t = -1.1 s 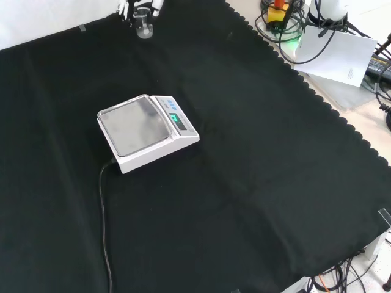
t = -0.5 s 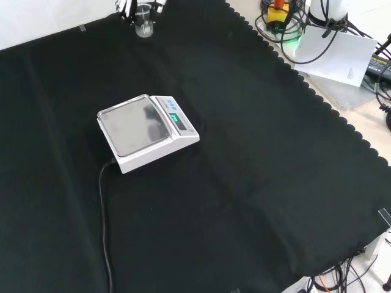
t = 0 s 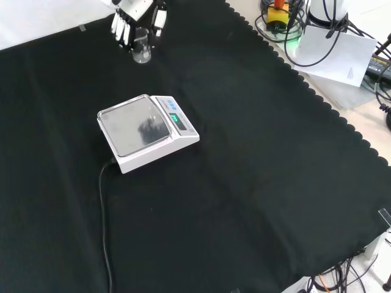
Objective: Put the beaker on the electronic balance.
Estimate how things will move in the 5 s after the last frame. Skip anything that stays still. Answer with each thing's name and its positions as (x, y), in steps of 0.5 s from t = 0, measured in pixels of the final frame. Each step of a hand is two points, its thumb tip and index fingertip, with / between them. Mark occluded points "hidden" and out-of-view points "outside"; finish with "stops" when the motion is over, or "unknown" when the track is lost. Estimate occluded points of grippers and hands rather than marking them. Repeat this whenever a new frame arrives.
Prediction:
clear glass beaker: (141, 46) (140, 71) (143, 96) (146, 110) (147, 110) (148, 111) (149, 110) (160, 108) (155, 109) (147, 110) (147, 110)
white five-fingered robot hand: (153, 46)/(134, 48) (152, 71)/(135, 74) (155, 94)/(142, 100) (158, 107)/(147, 115) (158, 108)/(147, 116) (158, 109)/(146, 117) (161, 107)/(138, 124) (165, 102)/(130, 124) (166, 97)/(128, 117) (163, 89)/(124, 106) (153, 68)/(122, 77)

